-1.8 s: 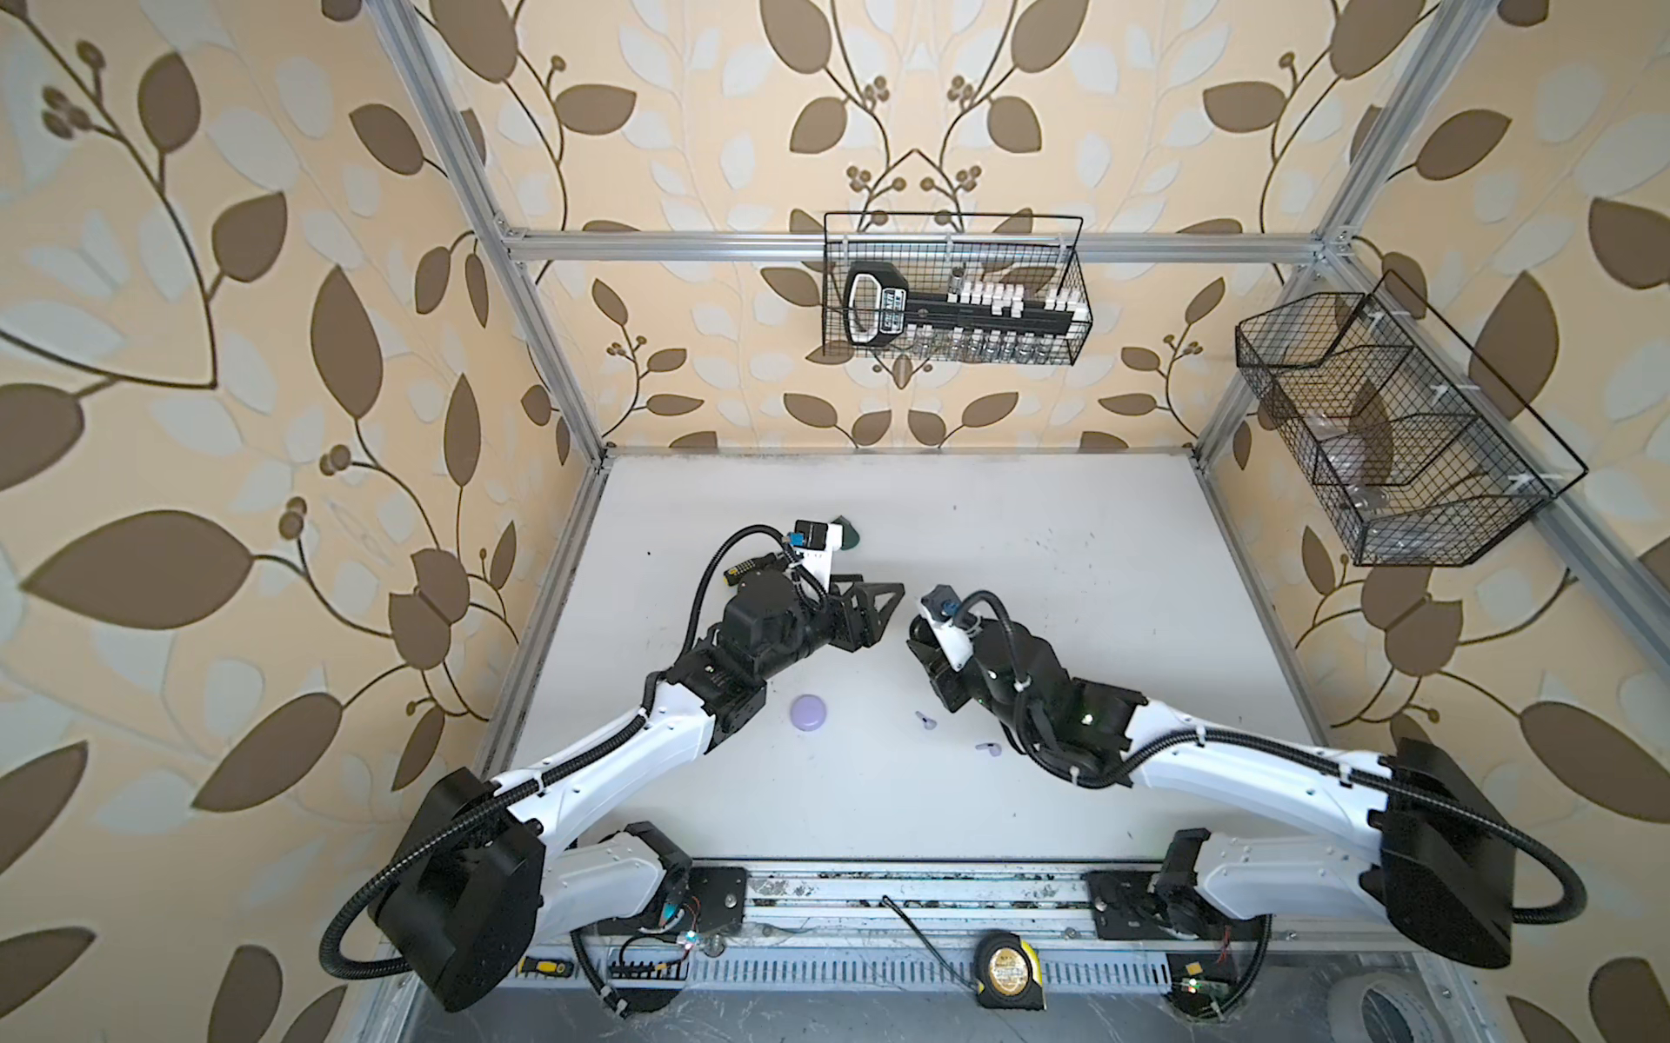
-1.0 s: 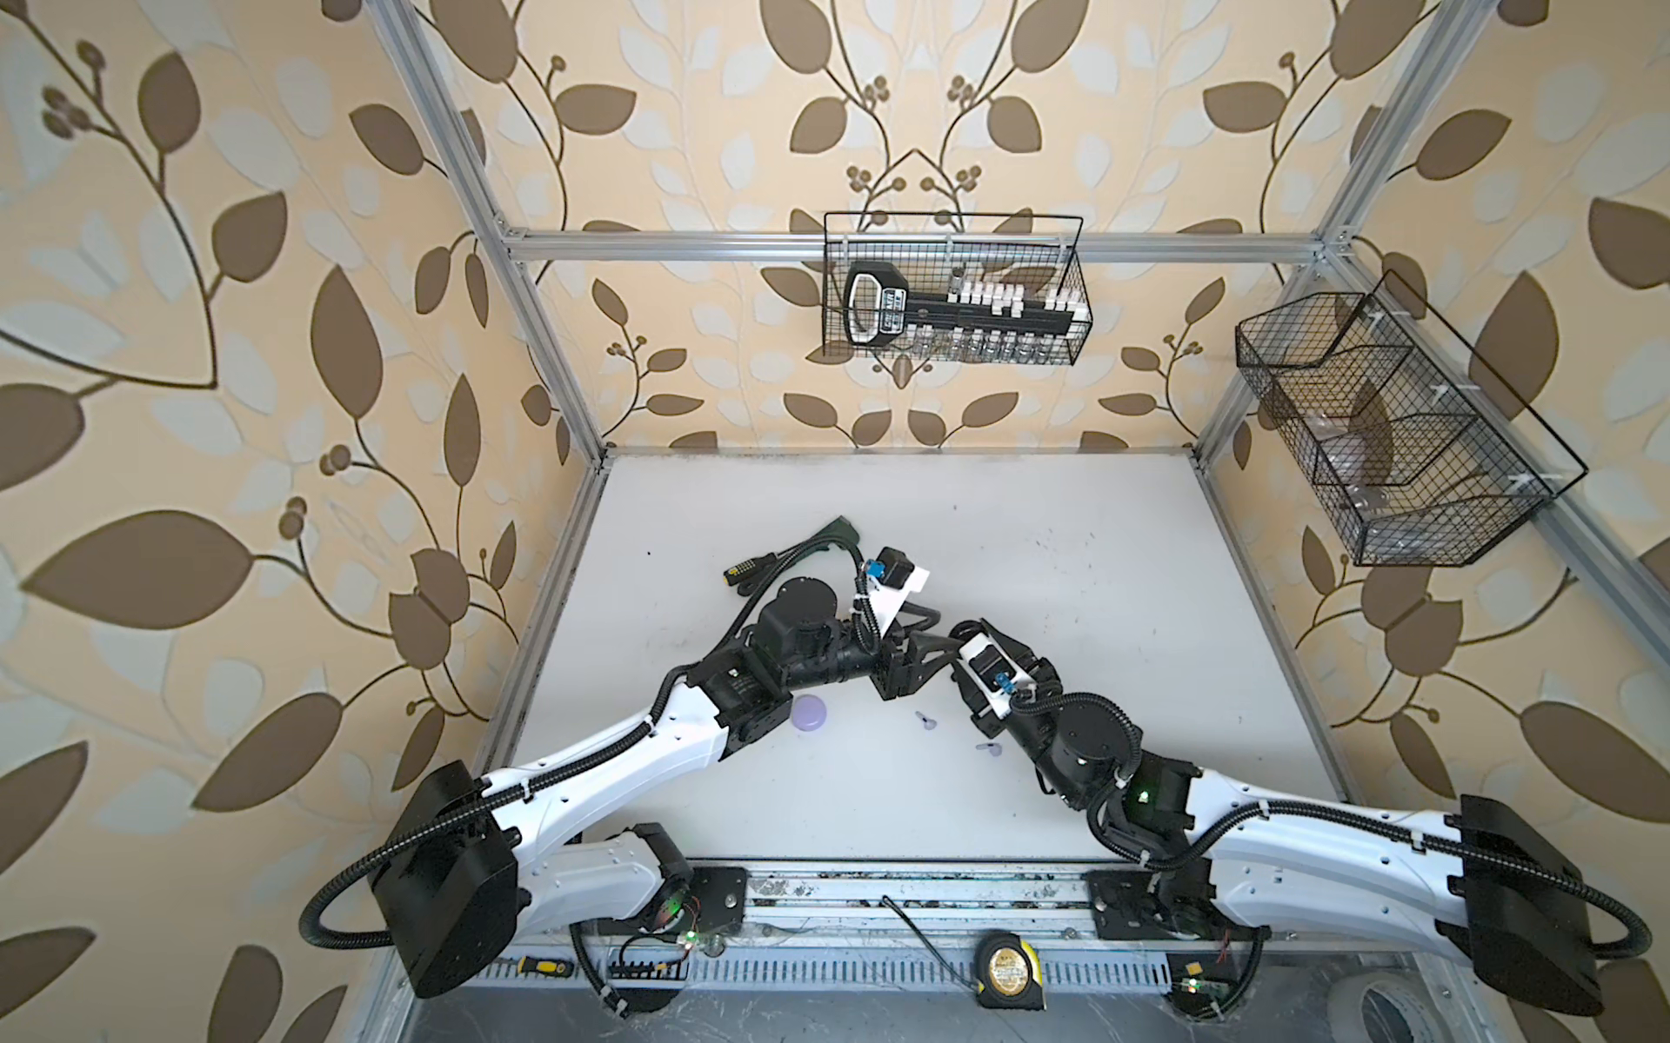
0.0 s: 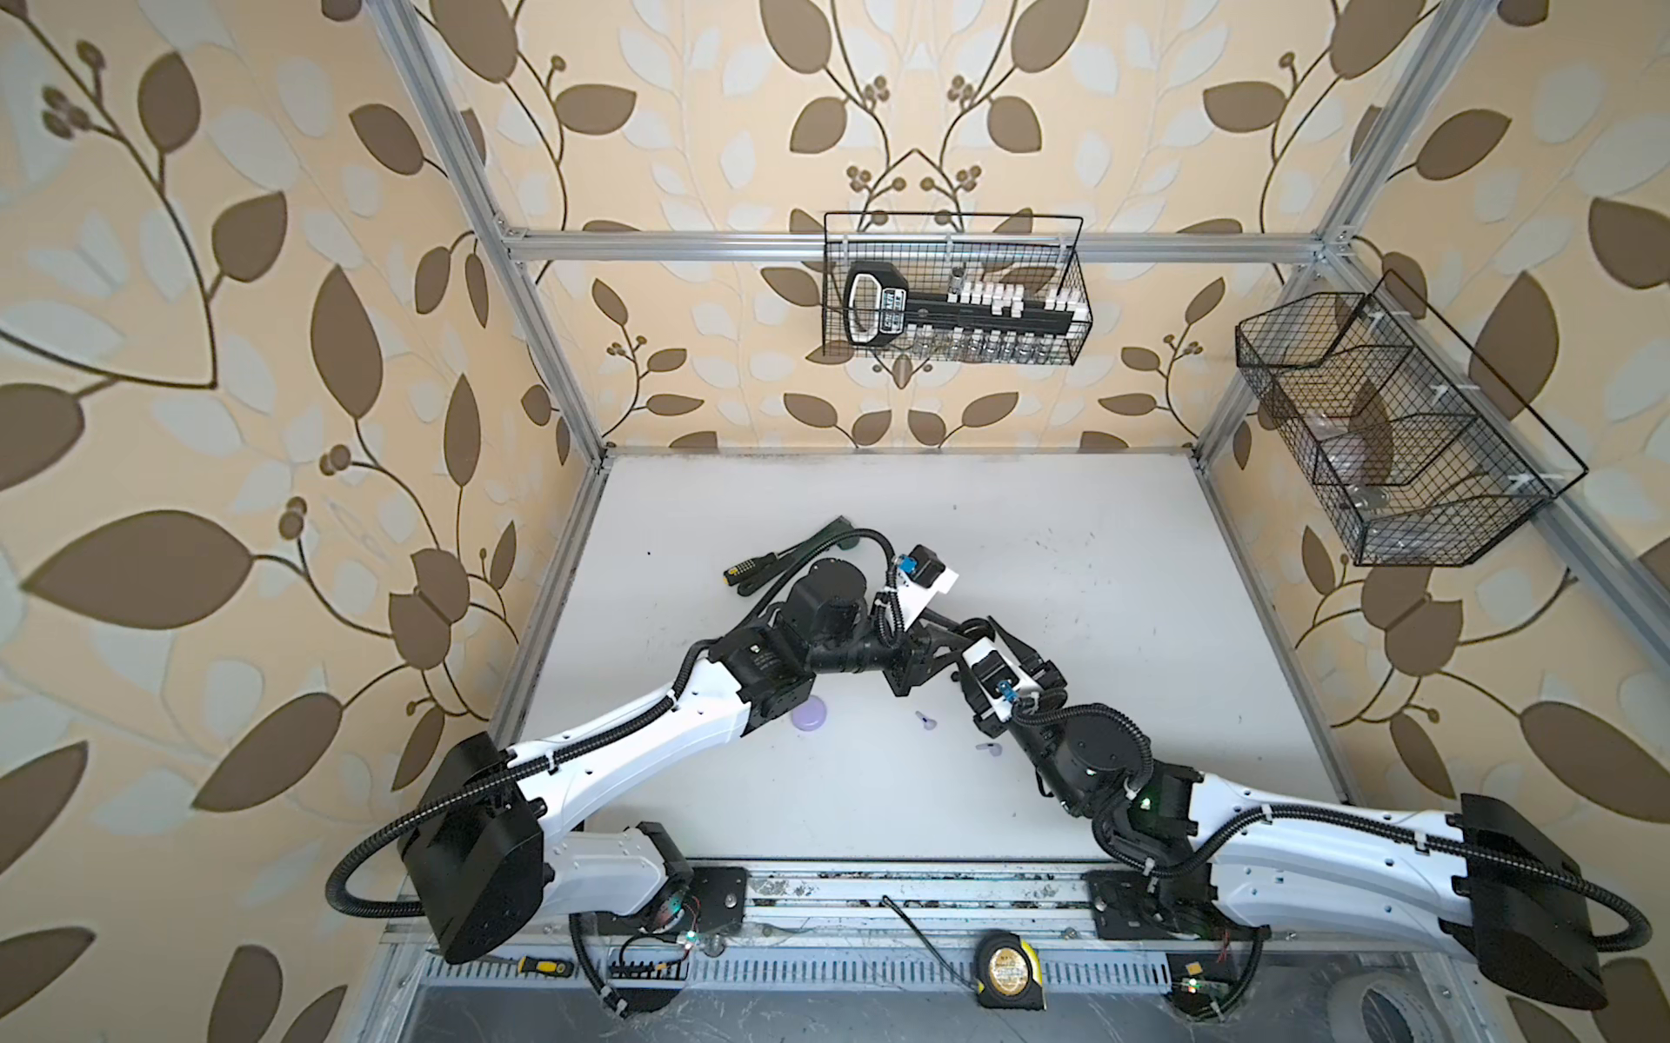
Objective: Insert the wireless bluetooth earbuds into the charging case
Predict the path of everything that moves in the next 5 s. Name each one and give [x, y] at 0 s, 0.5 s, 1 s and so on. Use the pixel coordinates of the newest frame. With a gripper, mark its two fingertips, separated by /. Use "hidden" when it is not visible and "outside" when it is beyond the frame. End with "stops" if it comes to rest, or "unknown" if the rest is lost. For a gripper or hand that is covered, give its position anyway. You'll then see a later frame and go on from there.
black charging case: [976, 631] [978, 631] [978, 633] [965, 647] [949, 663] [940, 672] [942, 671] [945, 670] [950, 668] [954, 680] [953, 692]
robot's left gripper: [962, 633]/[973, 649] [965, 633]/[975, 648] [970, 635]/[977, 646] [933, 641]/[941, 652] [924, 663]/[931, 677] [935, 676]/[939, 691] [936, 684]/[941, 700] [935, 681]/[940, 696] [940, 674]/[945, 690] [942, 688]/[944, 705] [943, 698]/[944, 715]
robot's right gripper: [954, 647]/[984, 623] [955, 647]/[985, 624] [956, 648]/[987, 624] [934, 680]/[974, 634] [918, 705]/[948, 659] [932, 683]/[962, 644] [940, 669]/[968, 635] [938, 664]/[967, 631] [944, 664]/[974, 630] [941, 687]/[962, 648] [934, 694]/[946, 664]

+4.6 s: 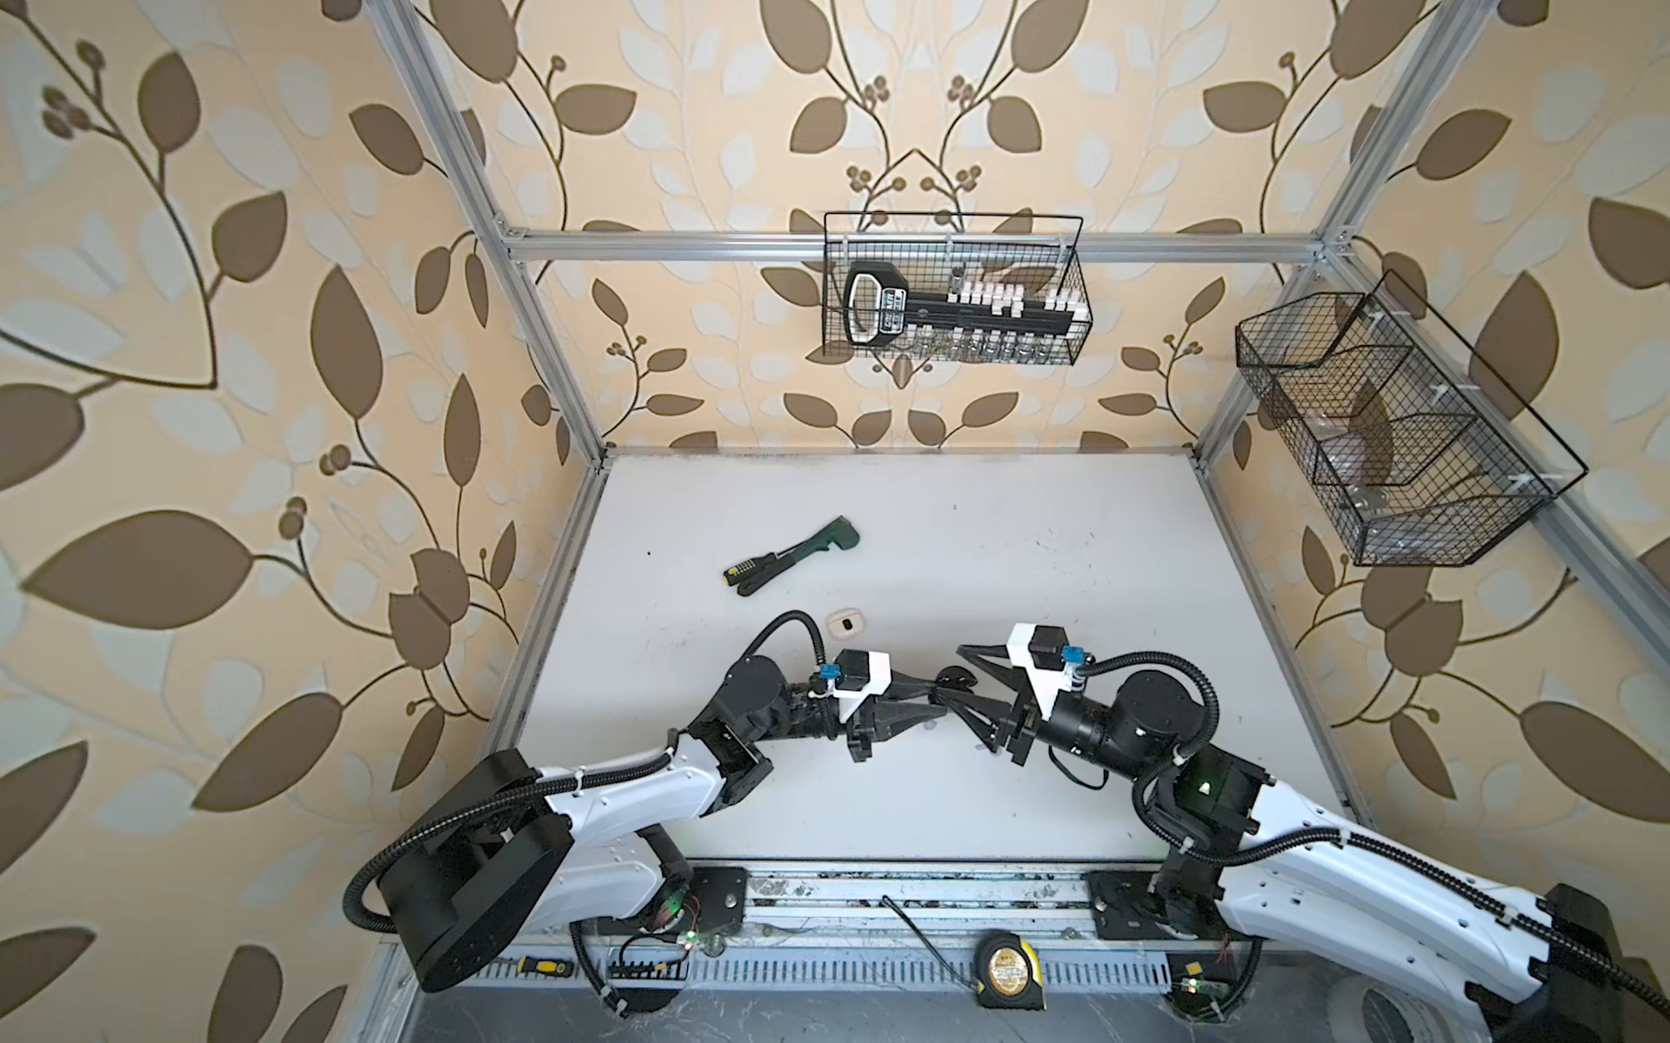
black charging case: [955, 683] [952, 695] [949, 705] [948, 707] [945, 696] [923, 649] [917, 636] stops
robot's left gripper: [943, 690]/[945, 707] [943, 699]/[944, 716] [942, 709]/[942, 726] [951, 702]/[950, 732] [953, 701]/[954, 719] [924, 656]/[929, 670] [920, 642]/[926, 656] stops
robot's right gripper: [939, 693]/[957, 653] [935, 692]/[944, 667] [935, 695]/[939, 680] [936, 691]/[940, 679] [935, 703]/[950, 660] [1014, 644]/[1065, 618] [1006, 700]/[1065, 702] [997, 734]/[1045, 743] [986, 734]/[1031, 745] [968, 714]/[1011, 723] [975, 719]/[1019, 724]

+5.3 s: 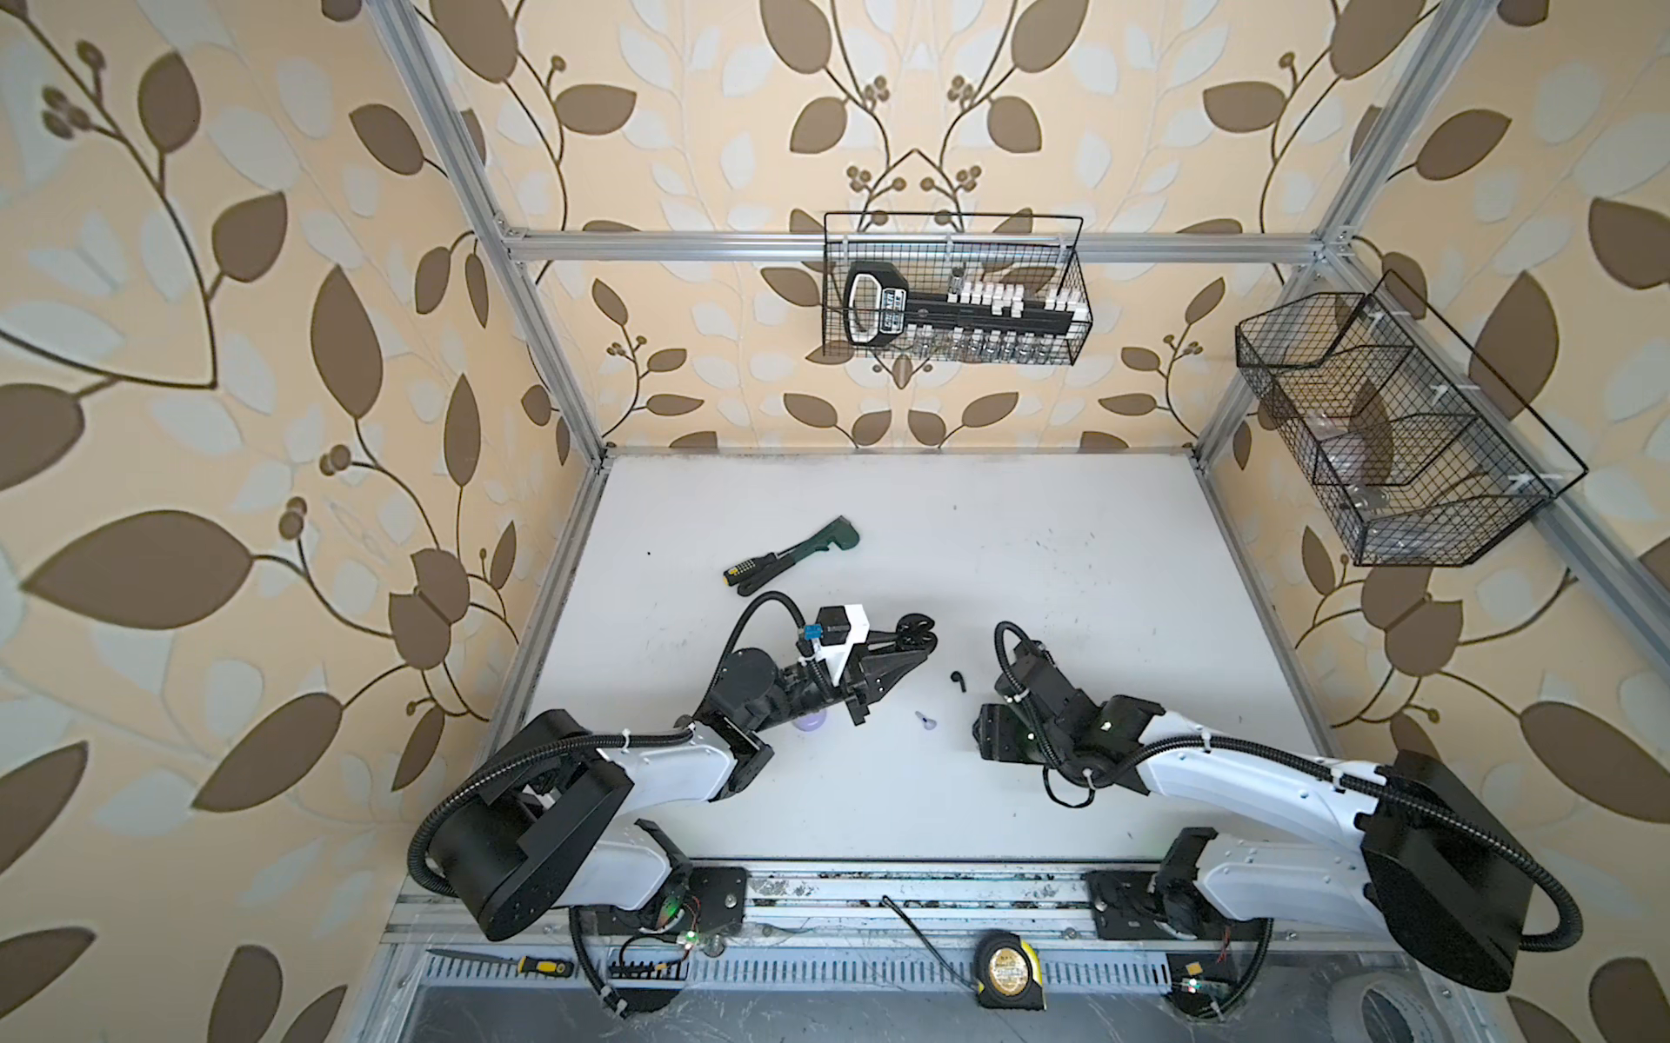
black charging case: [916, 631] [916, 631] [916, 631] [916, 631] [916, 631] [916, 631] [916, 631] [916, 631] [925, 646] [943, 676] [947, 678]
robot's left gripper: [918, 639]/[924, 652] [918, 639]/[924, 652] [918, 639]/[924, 652] [918, 638]/[924, 652] [918, 638]/[924, 652] [918, 638]/[924, 652] [917, 638]/[923, 652] [917, 638]/[923, 652] [919, 642]/[924, 656] [945, 680]/[950, 693] [949, 687]/[953, 701]
robot's right gripper: [976, 730]/[1022, 734] [991, 729]/[1037, 735] [998, 729]/[1045, 734] [1003, 737]/[1048, 736] [1011, 729]/[1041, 728] [1025, 726]/[1050, 727] [1032, 726]/[1052, 727] [1034, 726]/[1045, 727] [1031, 726]/[1042, 727] [1019, 696]/[1031, 698] [1009, 696]/[1020, 697]

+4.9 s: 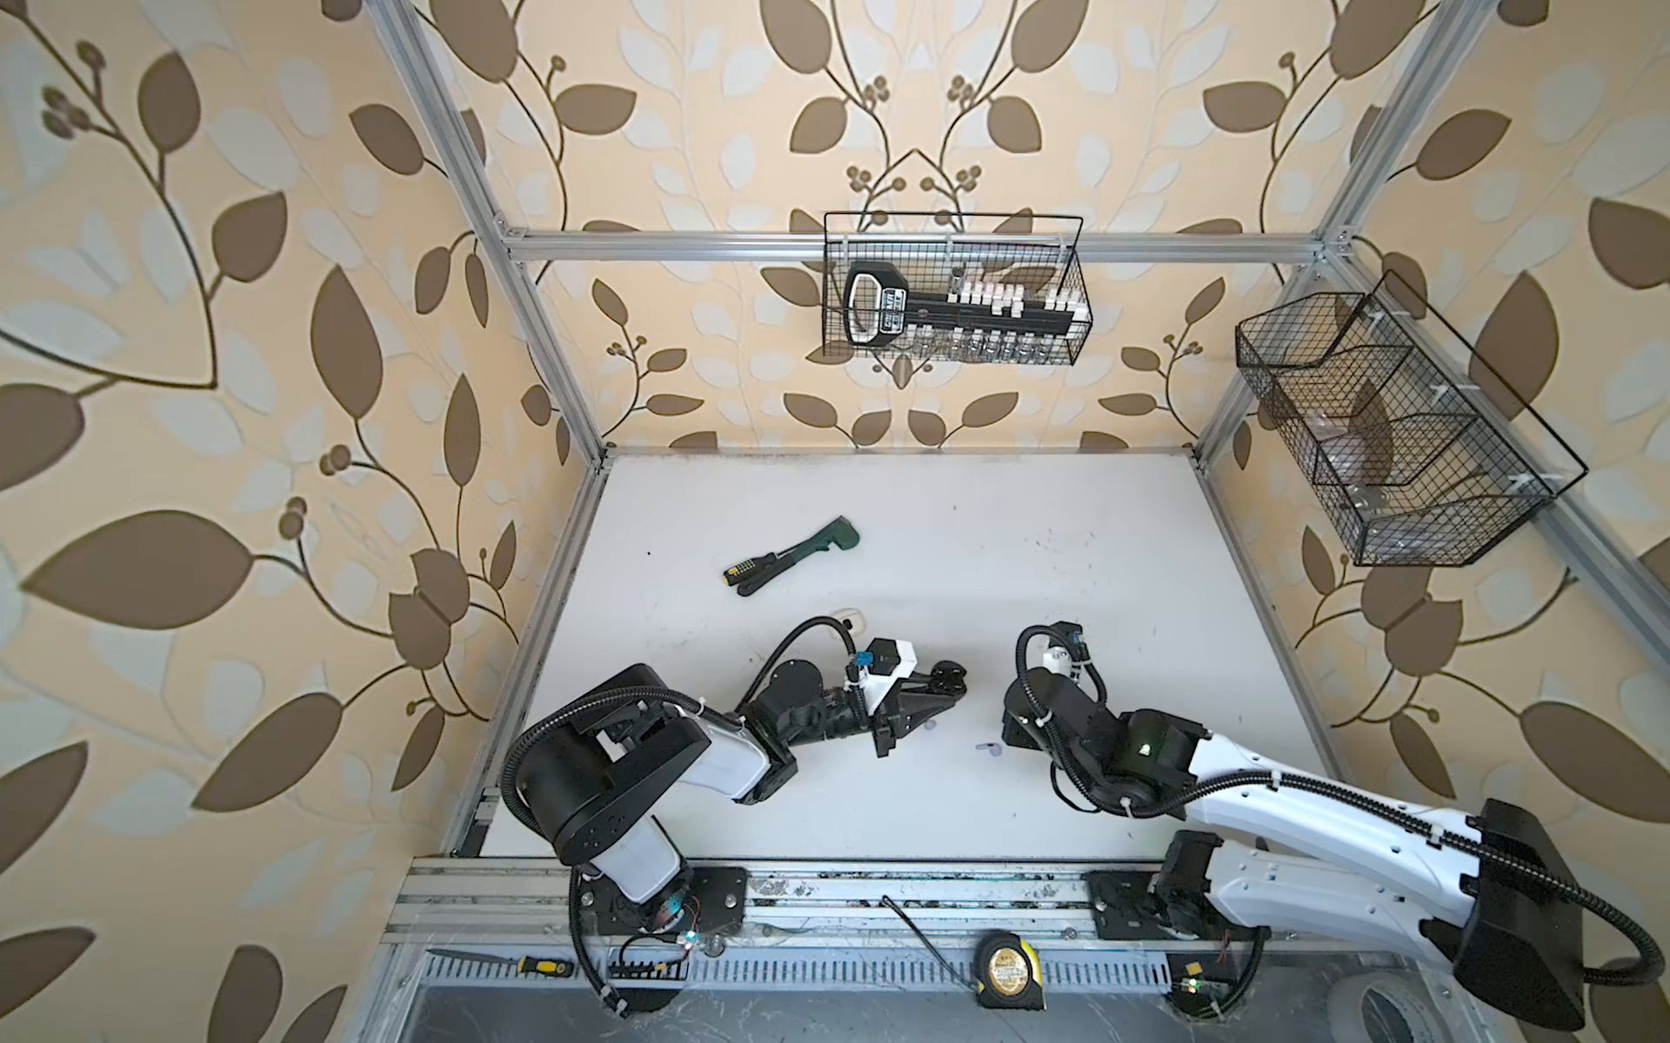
robot's right gripper: [1011, 696]/[1023, 698] [1004, 687]/[1014, 690] [981, 666]/[991, 669] [965, 665]/[976, 667] [958, 664]/[968, 666] [953, 666]/[963, 668] [945, 669]/[960, 672] [931, 669]/[968, 676] [950, 663]/[991, 669] [964, 665]/[991, 669] [964, 671]/[987, 674]

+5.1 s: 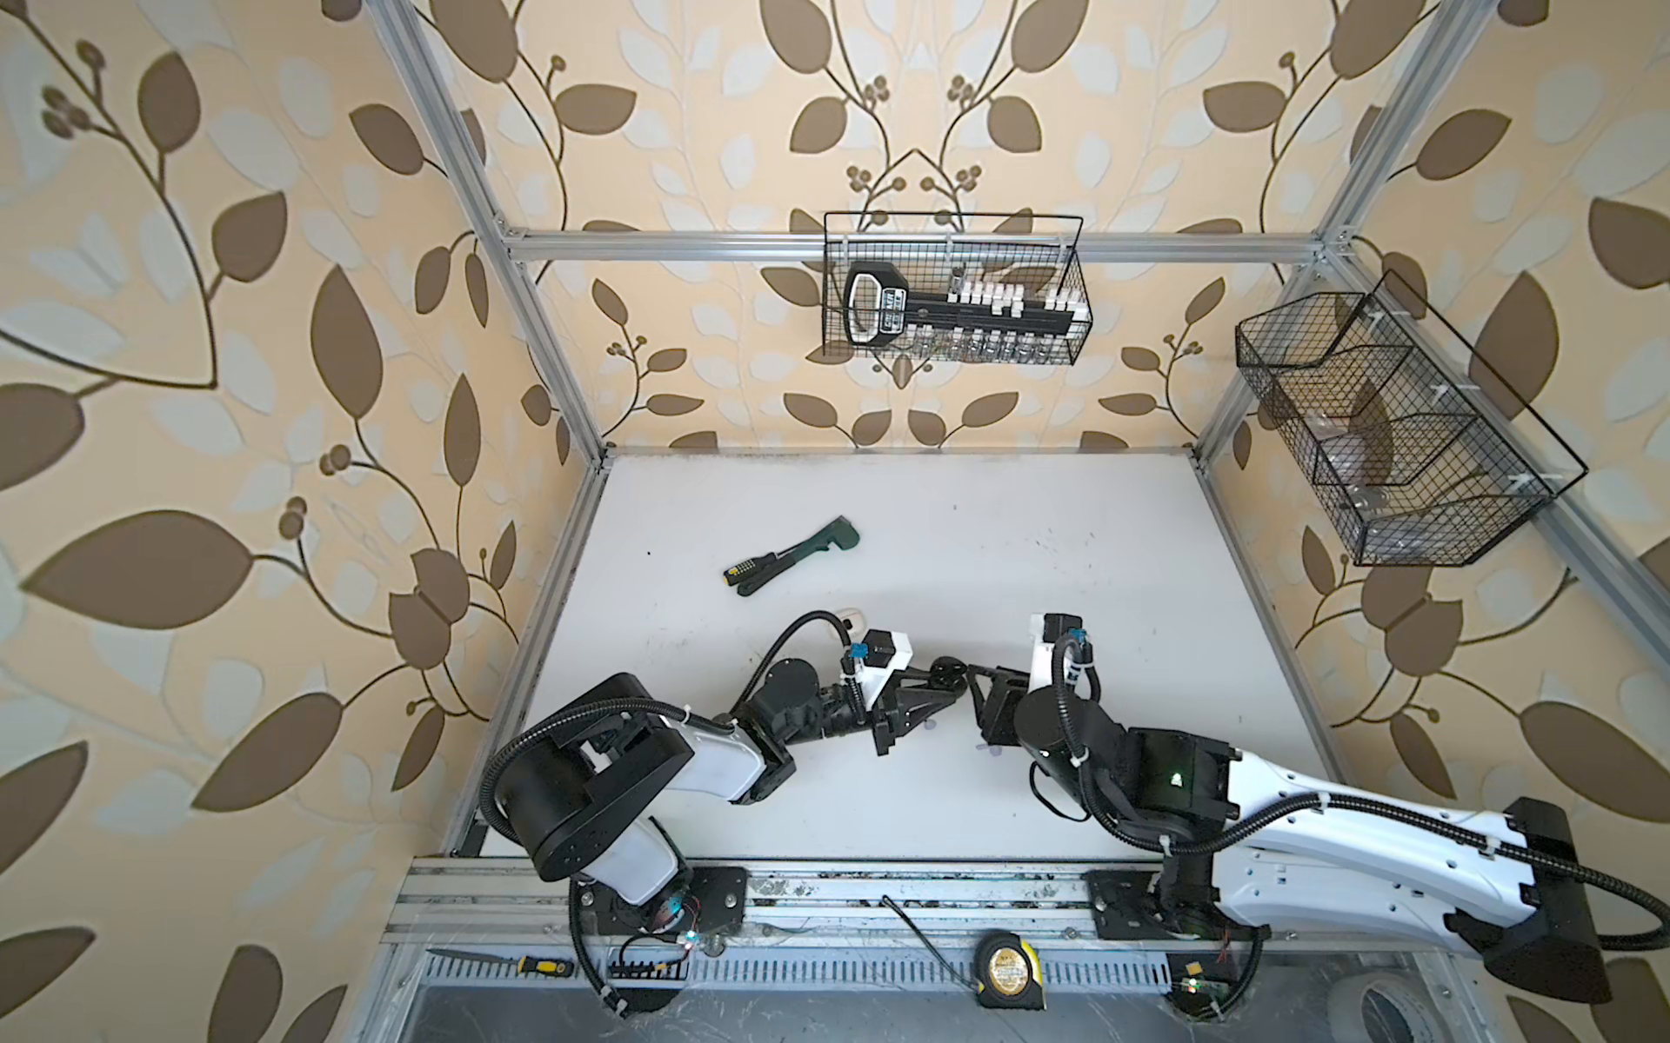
robot's right gripper: [970, 670]/[995, 674] [1010, 689]/[1051, 693] [985, 746]/[1019, 743] [989, 760]/[1021, 755] [998, 755]/[1023, 753] [1002, 748]/[1024, 747] [997, 741]/[1030, 738] [984, 743]/[1011, 738] stops

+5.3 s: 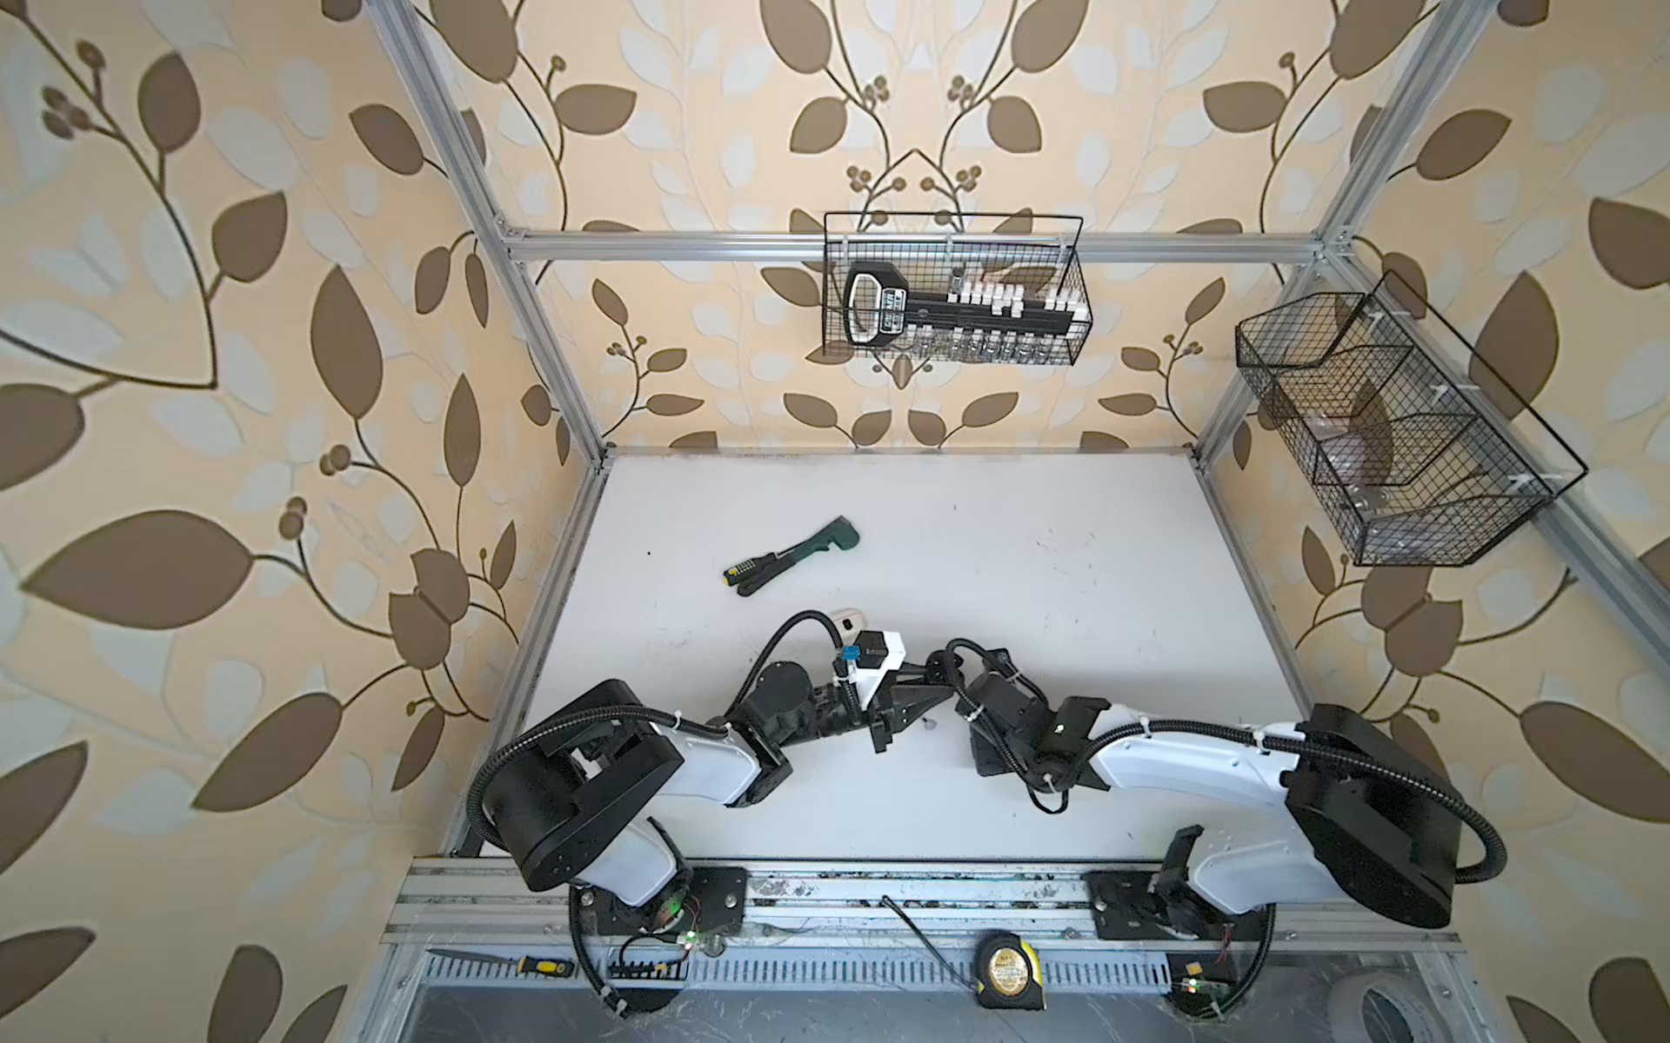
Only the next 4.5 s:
black charging case: [942, 670] [940, 669] [930, 662] [910, 649] [904, 644] [906, 645] [921, 654] [932, 660] stops
robot's left gripper: [946, 676]/[951, 690] [946, 676]/[951, 690] [926, 671]/[933, 683] [912, 657]/[920, 668] [905, 650]/[914, 661] [905, 650]/[914, 661] [924, 664]/[931, 676] [932, 669]/[939, 680] [940, 673]/[946, 686] [943, 676]/[949, 689]
robot's right gripper: [985, 740]/[999, 738] [986, 742]/[1009, 739] [967, 704]/[999, 703] [946, 683]/[972, 682] [949, 676]/[964, 675] [950, 675]/[960, 674] [964, 672]/[972, 672] [972, 654]/[980, 655] [962, 648]/[970, 649] [937, 645]/[946, 645]

